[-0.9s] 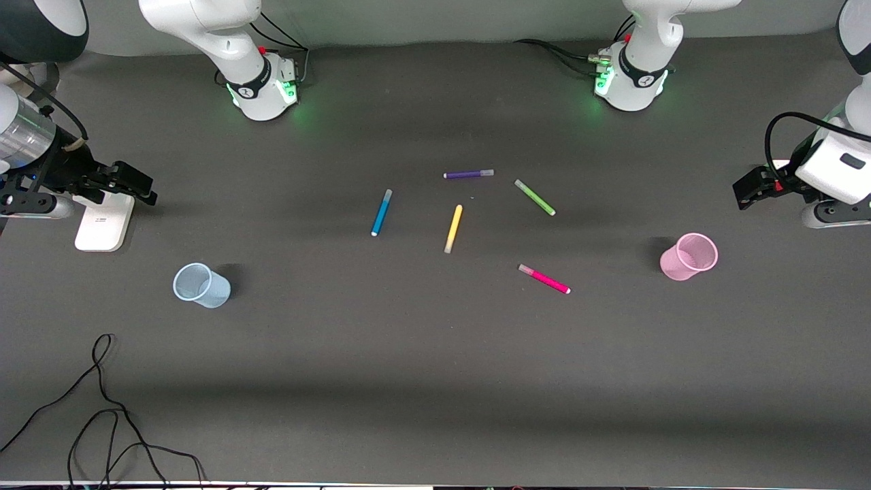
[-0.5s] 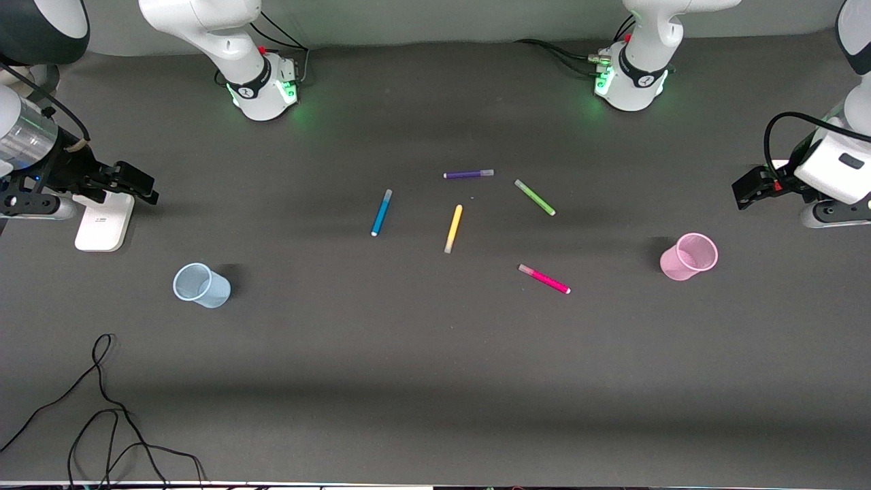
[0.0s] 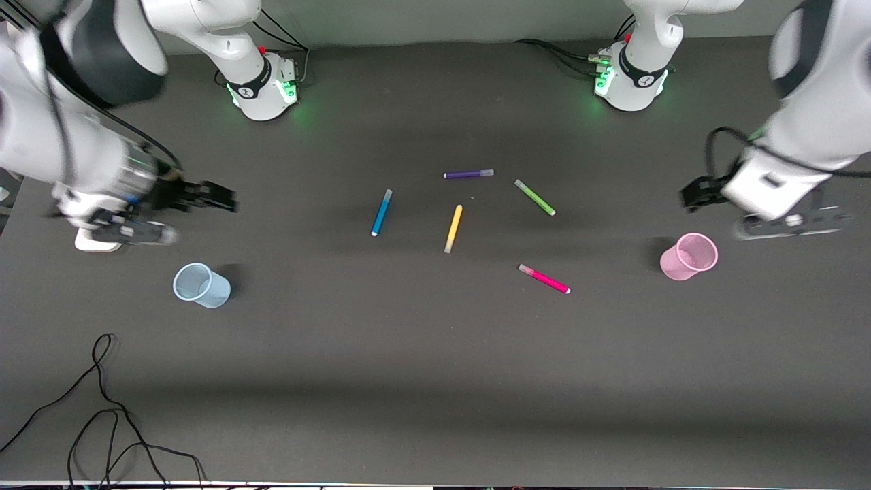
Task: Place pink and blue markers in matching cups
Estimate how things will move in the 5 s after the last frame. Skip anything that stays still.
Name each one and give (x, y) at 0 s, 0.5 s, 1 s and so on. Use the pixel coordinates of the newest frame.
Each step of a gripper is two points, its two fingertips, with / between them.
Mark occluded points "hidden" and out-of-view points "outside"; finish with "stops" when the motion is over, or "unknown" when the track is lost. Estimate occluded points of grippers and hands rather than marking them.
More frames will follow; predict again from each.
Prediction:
blue marker: (381, 212) (381, 212) (381, 212) (381, 212) (381, 212) (379, 219) (317, 226) (231, 232) (172, 239) (142, 251) (151, 270)
pink marker: (544, 279) (544, 279) (544, 279) hidden hidden hidden hidden (682, 270) (710, 265) (729, 252) (722, 234)
robot's left gripper: (696, 208)/(753, 202) (582, 239)/(627, 225) (548, 267)/(582, 245) (520, 288)/(543, 264) (523, 282)/(536, 268) (528, 276)/(533, 270) (559, 274)/(564, 268) (653, 262)/(658, 256) (716, 255)/(720, 248) (715, 247)/(719, 240) (720, 227)/(722, 220)
robot's right gripper: (186, 207)/(229, 207) (305, 217)/(343, 222) (346, 227)/(377, 237) (360, 218)/(386, 227) (372, 222)/(379, 225) (373, 230)/(378, 232) (326, 242)/(332, 244) (223, 245)/(230, 246) (153, 241)/(162, 243) (124, 261)/(133, 262) (138, 280)/(147, 280)

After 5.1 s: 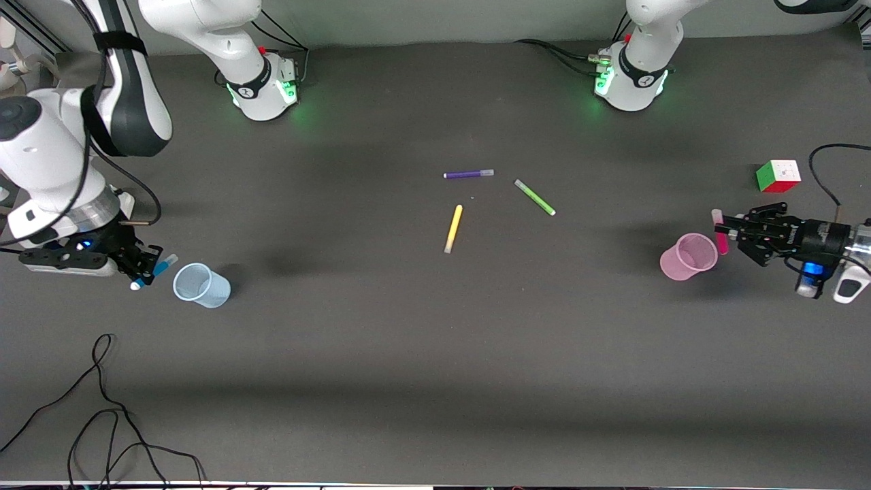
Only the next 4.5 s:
blue marker: (154, 272) (165, 286) (167, 286) (169, 286) (168, 287) (168, 296) (190, 291) (198, 289) stops
pink marker: (720, 233) (698, 233) (697, 233) (685, 246) stops
robot's left gripper: (716, 226)/(719, 220) (696, 227)/(698, 221) (695, 227)/(697, 222) (698, 237)/(701, 224) (747, 239)/(769, 213) (774, 223)/(816, 200) (762, 208)/(815, 191) (765, 205)/(823, 193) (775, 205)/(836, 196) (761, 208)/(823, 201)
robot's right gripper: (141, 281)/(150, 282) (154, 295)/(162, 295) (155, 295)/(163, 296) (157, 295)/(165, 296) (157, 295)/(165, 296) (154, 305)/(161, 306) (164, 301)/(179, 302) (139, 296)/(180, 300) (107, 254)/(151, 259) (82, 198)/(132, 198)

